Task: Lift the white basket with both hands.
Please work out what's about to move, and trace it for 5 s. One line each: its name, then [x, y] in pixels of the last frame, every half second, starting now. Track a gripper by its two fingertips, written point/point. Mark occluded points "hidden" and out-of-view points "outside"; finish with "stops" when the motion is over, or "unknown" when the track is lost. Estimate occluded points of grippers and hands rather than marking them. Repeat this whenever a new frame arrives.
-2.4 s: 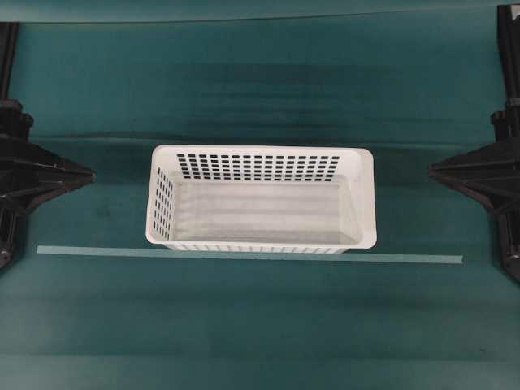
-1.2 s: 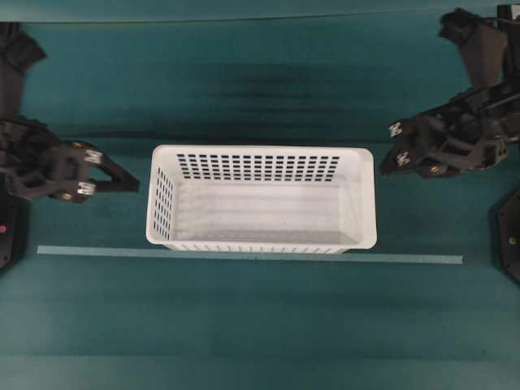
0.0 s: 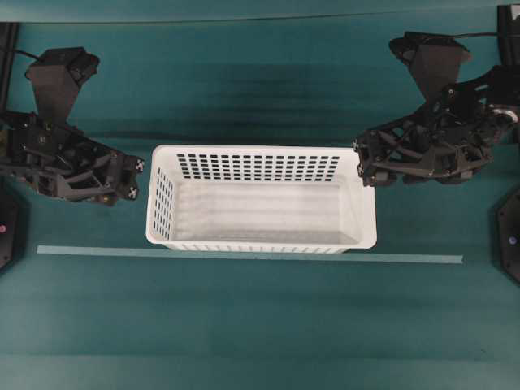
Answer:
white plastic basket: [261, 199] [261, 199] [261, 199] [261, 199] [260, 198] [260, 198] [264, 194] [270, 172] [272, 141] [273, 109] [275, 78]
robot's left gripper: [134, 189]/[153, 191] [135, 195]/[183, 198] [154, 206]/[202, 210] [157, 210]/[204, 211] [175, 211]/[183, 211] [178, 211]/[184, 211] [185, 209]/[191, 209] [178, 182]/[183, 182] [174, 156]/[180, 156] [157, 120]/[163, 119] [143, 89]/[150, 88]
robot's right gripper: [353, 180]/[404, 177] [337, 189]/[389, 189] [321, 200]/[370, 202] [320, 203]/[369, 205] [338, 204]/[347, 205] [337, 204]/[347, 205] [343, 204]/[353, 205] [363, 183]/[375, 184] [379, 150]/[392, 150] [392, 113]/[406, 113] [407, 86]/[422, 86]

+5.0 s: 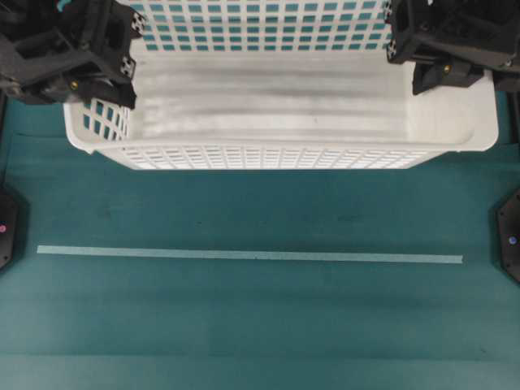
white plastic basket: [275, 79] [275, 68] [275, 57] [269, 61] [255, 89] [249, 126] [251, 160] [256, 179] [252, 192] [257, 200] [260, 203]
robot's left gripper: [145, 90]/[151, 89] [135, 54]/[143, 53] [130, 52]/[137, 52] [133, 58]/[141, 58] [128, 109]/[135, 109] [143, 149]/[149, 150] [162, 169]/[168, 170] [166, 185]/[171, 185] [165, 195]/[170, 196] [175, 202]/[179, 203] [178, 205]/[182, 206]
robot's right gripper: [406, 87]/[421, 87] [431, 69]/[448, 69] [422, 71]/[439, 70] [423, 69]/[439, 68] [381, 94]/[397, 92] [356, 136]/[368, 134] [344, 172]/[355, 171] [341, 190]/[352, 189] [338, 207]/[348, 206] [341, 213]/[351, 212] [341, 218]/[351, 217]

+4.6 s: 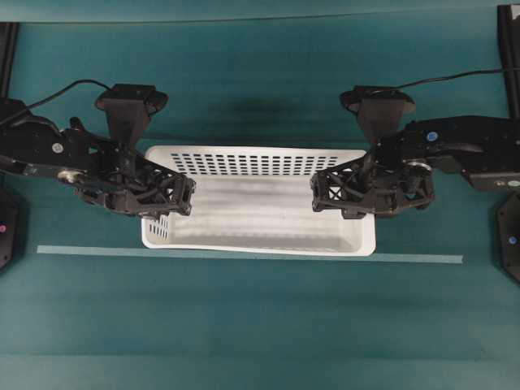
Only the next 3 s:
robot's left gripper: [174, 203]/[179, 204] [178, 205]/[183, 206] [179, 205]/[183, 205] [169, 205]/[194, 209] [159, 203]/[205, 211] [156, 196]/[203, 202] [125, 176]/[169, 189]
robot's right gripper: [341, 215]/[351, 214] [341, 218]/[350, 218] [338, 218]/[348, 217] [318, 221]/[358, 216] [314, 214]/[361, 208] [330, 197]/[378, 193] [335, 170]/[377, 160]

